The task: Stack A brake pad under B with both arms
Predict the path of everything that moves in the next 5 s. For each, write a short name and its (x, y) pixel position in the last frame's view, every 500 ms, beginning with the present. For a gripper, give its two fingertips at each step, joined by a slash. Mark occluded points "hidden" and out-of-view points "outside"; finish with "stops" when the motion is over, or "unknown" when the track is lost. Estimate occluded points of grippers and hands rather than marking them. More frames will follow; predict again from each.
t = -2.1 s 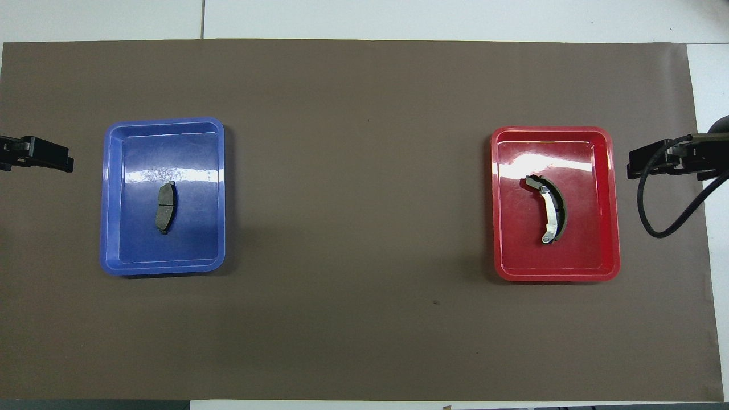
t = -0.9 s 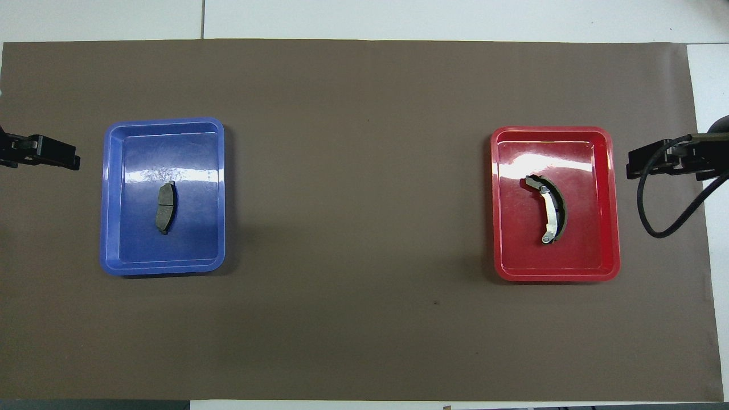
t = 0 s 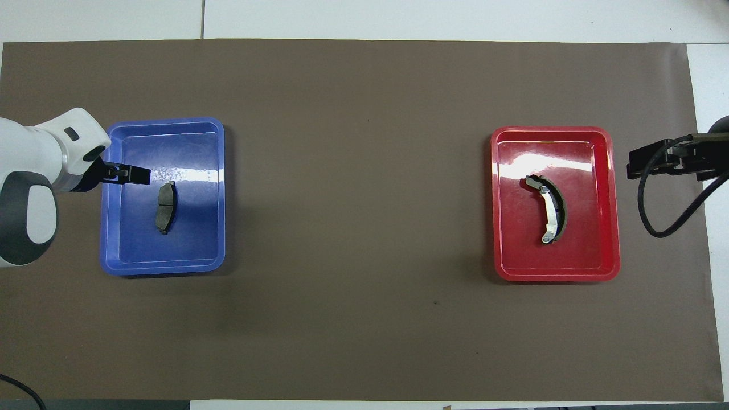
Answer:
small dark brake pad: (166, 207) (166, 207) (166, 207) (182, 201) (207, 192) (285, 198) hidden hidden (363, 207) stops
curved silver and black brake shoe: (549, 208) (549, 208) (549, 208) (549, 208) (549, 208) (549, 208) (549, 208) (549, 208) (547, 208) (540, 198) (497, 189)
robot's left gripper: (141, 174)/(94, 171) (170, 193)/(129, 189) (178, 206)/(141, 202) (169, 203)/(152, 202) (190, 185)/(172, 184) (297, 192)/(278, 193) (360, 198)/(342, 199) (376, 204)/(352, 204) (365, 189)/(324, 190) (239, 170)/(192, 169) (131, 167)/(81, 164)
robot's right gripper: (700, 171)/(633, 170) (700, 171)/(633, 170) (700, 172)/(633, 170) (700, 172)/(633, 170) (696, 174)/(631, 172) (632, 192)/(581, 193) (591, 201)/(550, 206) (581, 205)/(542, 209) (565, 204)/(541, 208) (563, 204)/(545, 207) (517, 181)/(497, 184)

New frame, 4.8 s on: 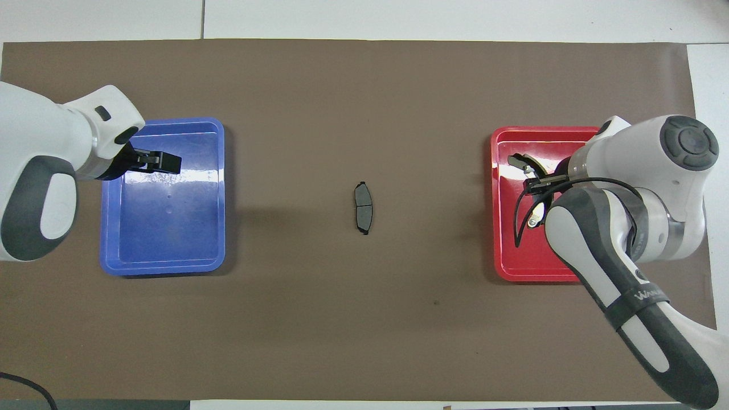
curved silver and black brake shoe: (534, 189) (444, 189) (379, 199) hidden hidden hidden (364, 210) stops
robot's left gripper: (169, 164)/(120, 161) (96, 169)/(42, 165) (76, 170)/(18, 166) (72, 177)/(15, 176) (60, 171)/(2, 172) stops
robot's right gripper: (550, 187)/(531, 190) (463, 189)/(442, 191) (392, 198)/(373, 198) (385, 202)/(367, 202) (382, 206)/(364, 207) (383, 208)/(362, 209) (403, 194)/(362, 193) (520, 155)/(470, 149) (612, 166)/(556, 158) (686, 183)/(621, 174) (717, 176)/(649, 166)

